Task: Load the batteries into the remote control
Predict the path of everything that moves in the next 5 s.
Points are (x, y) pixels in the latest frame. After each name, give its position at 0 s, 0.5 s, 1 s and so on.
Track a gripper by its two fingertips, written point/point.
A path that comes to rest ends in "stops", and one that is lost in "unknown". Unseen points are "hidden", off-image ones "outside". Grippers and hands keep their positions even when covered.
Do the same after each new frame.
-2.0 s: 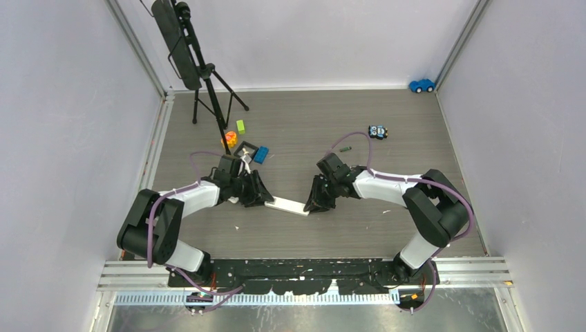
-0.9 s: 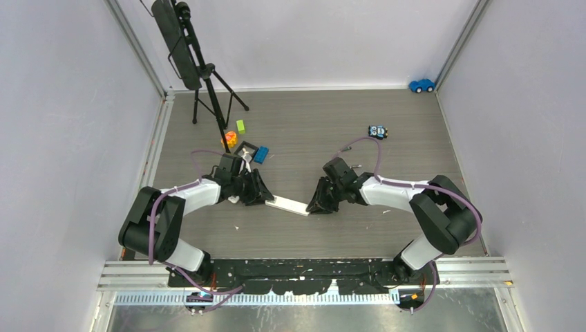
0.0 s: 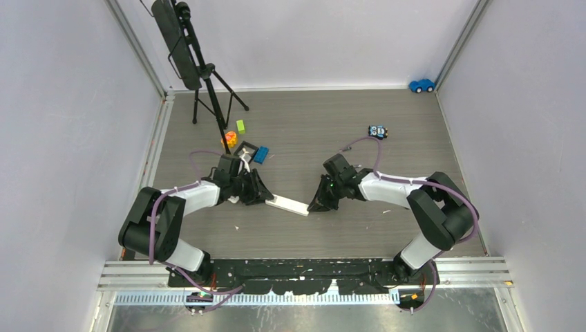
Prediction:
slim white remote control: (287, 205) (287, 203) (287, 201) (288, 201) (288, 202) (288, 202) (290, 199) (302, 178) (308, 145) stops
robot's left gripper: (267, 202)/(273, 199) (269, 197)/(273, 194) (271, 193)/(274, 191) (271, 190)/(275, 187) (260, 192)/(277, 187) (224, 189)/(249, 180) (221, 195)/(245, 184) (224, 196)/(247, 186) (226, 197)/(249, 187) (225, 195)/(249, 188) (236, 194)/(256, 192)
robot's right gripper: (309, 210)/(310, 210) (307, 211)/(307, 212) (305, 214)/(305, 214) (304, 211)/(306, 212) (301, 194)/(317, 197) (283, 199)/(301, 185) (288, 206)/(297, 194) (302, 172)/(310, 169) (304, 145)/(315, 144) (299, 141)/(319, 140) (304, 164)/(324, 165)

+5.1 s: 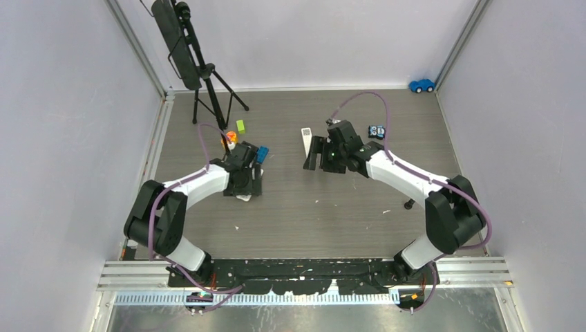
remote control with beige back: (248, 184) (260, 187) (282, 188) (304, 175) (312, 172) (310, 171) (308, 175) (305, 179) (305, 191) (308, 206) (307, 209)
beige battery cover: hidden hidden hidden hidden (316, 170) (316, 169) (313, 173) (311, 177) (312, 191) (315, 207) (313, 210)
robot's left gripper: (237, 194)/(257, 193) (249, 188)/(261, 188) (287, 192)/(296, 191) (308, 180)/(310, 175) (305, 166)/(311, 164) (292, 170)/(304, 180) (291, 176)/(302, 180) (293, 180)/(297, 182) (301, 194)/(304, 195) (304, 209)/(307, 208) (301, 210)/(305, 209)
robot's right gripper: (305, 167)/(324, 169) (311, 173)/(329, 179) (312, 170)/(327, 180) (305, 149)/(309, 160) (315, 149)/(315, 161) (318, 155)/(319, 169) (308, 160)/(311, 174) (302, 161)/(306, 179) (314, 179)/(327, 189) (320, 200)/(329, 203) (318, 205)/(326, 208)

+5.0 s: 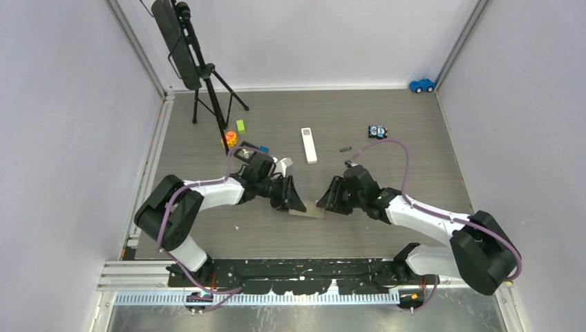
remote control with beige back: (307, 209) (305, 208) (303, 206) (301, 205) (299, 204) (298, 202) (286, 189) (285, 193) (301, 208) (300, 213) (301, 196)
beige battery cover: (313, 210) (311, 208) (309, 206) (307, 204) (307, 203) (309, 203) hidden hidden (353, 195) stops
robot's left gripper: (301, 210)/(305, 209) (301, 210)/(304, 208) (299, 207)/(302, 206) (296, 207)/(300, 205) (295, 205)/(299, 204) (294, 205)/(299, 204) (284, 190)/(289, 190) (281, 198)/(286, 199) (289, 209)/(291, 212) (288, 212)/(289, 217) (301, 178)/(304, 188)
robot's right gripper: (318, 204)/(326, 207) (317, 204)/(321, 206) (312, 201)/(318, 204) (310, 198)/(313, 201) (310, 197)/(313, 200) (314, 198)/(317, 201) (325, 189)/(331, 193) (321, 194)/(337, 199) (305, 197)/(313, 186) (299, 223)/(300, 217) (300, 206)/(301, 202)

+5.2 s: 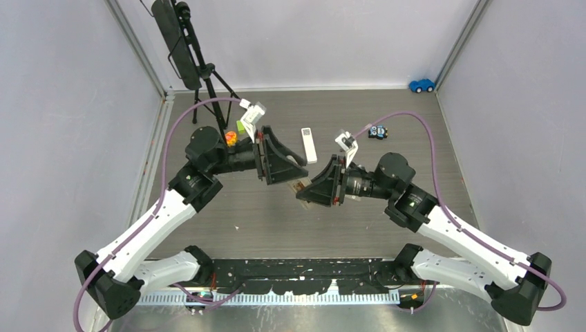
remote control with beige back: (301, 188) (301, 177) (300, 166) (294, 171) (287, 180) (282, 186) (282, 186) (282, 186) (288, 185) (292, 185) (293, 184)
green battery: hidden hidden hidden hidden hidden (345, 149) (345, 149) (345, 149) hidden (302, 166) (301, 175)
robot's left gripper: (306, 162)/(308, 171) (310, 142)/(310, 144) (307, 142)/(307, 142) (288, 151)/(292, 153) (285, 165)/(289, 166) (287, 168)/(291, 169) (287, 169)/(291, 170) (287, 169)/(291, 170) (291, 166)/(294, 167) (295, 168)/(298, 167) (294, 166)/(296, 163)
robot's right gripper: (297, 192)/(298, 189) (296, 172)/(297, 170) (296, 169)/(297, 168) (331, 154)/(345, 159) (353, 157)/(366, 165) (342, 143)/(352, 151) (342, 147)/(351, 153) (348, 150)/(349, 150) (344, 148)/(346, 149) (308, 163)/(310, 163) (299, 174)/(300, 173)

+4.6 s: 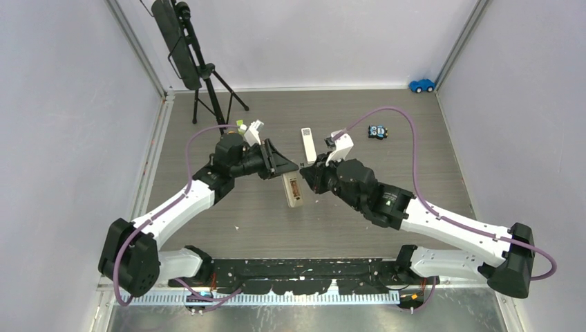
green battery: (302, 166) (300, 178) (299, 183) (299, 184) (298, 185) (298, 178) stops
robot's left gripper: (294, 168)/(297, 166) (295, 167)/(297, 164) (295, 167)/(298, 164) (295, 167)/(298, 164) (294, 168)/(297, 165) (293, 159)/(296, 156) stops
robot's right gripper: (303, 169)/(305, 168) (299, 176)/(300, 176) (298, 177)/(299, 176) (297, 181)/(302, 179) (302, 178)/(318, 176) (308, 179)/(316, 195) (298, 172)/(299, 191) (300, 165)/(299, 185) (297, 165)/(297, 183) (296, 166)/(296, 183) (293, 171)/(294, 181)

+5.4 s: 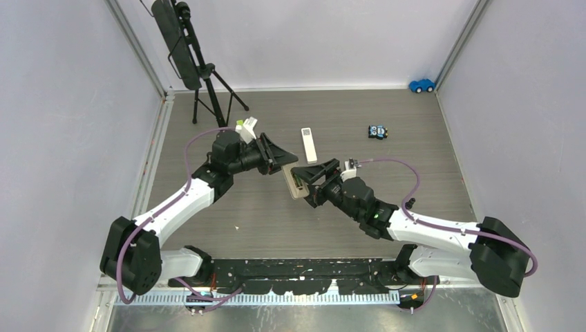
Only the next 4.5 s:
remote control with beige back: (295, 178) (286, 180) (282, 181) (281, 181) (280, 182) (280, 183) (279, 183) (279, 182) (281, 182) (288, 180)
green battery: (299, 180) (289, 183) (284, 187) (284, 187) (283, 188) (283, 189) (282, 189) (283, 188) (284, 187) (291, 183)
dark battery: (354, 166) hidden (354, 166) (354, 166) hidden hidden hidden (358, 149) (358, 149) (341, 151)
robot's left gripper: (294, 161)/(297, 158) (287, 160)/(290, 160) (284, 163)/(287, 164) (285, 163)/(287, 164) (284, 164)/(287, 165) (284, 165)/(287, 166) (283, 166)/(286, 167) (283, 165)/(286, 166) (284, 165)/(287, 166) (290, 160)/(292, 159)
robot's right gripper: (293, 169)/(296, 184) (338, 162)/(350, 176) (361, 170)/(374, 178) (355, 166)/(364, 171) (352, 167)/(366, 167) (354, 167)/(366, 161) (354, 166)/(364, 160) (354, 149)/(366, 143) (355, 146)/(356, 146) (350, 150)/(351, 150)

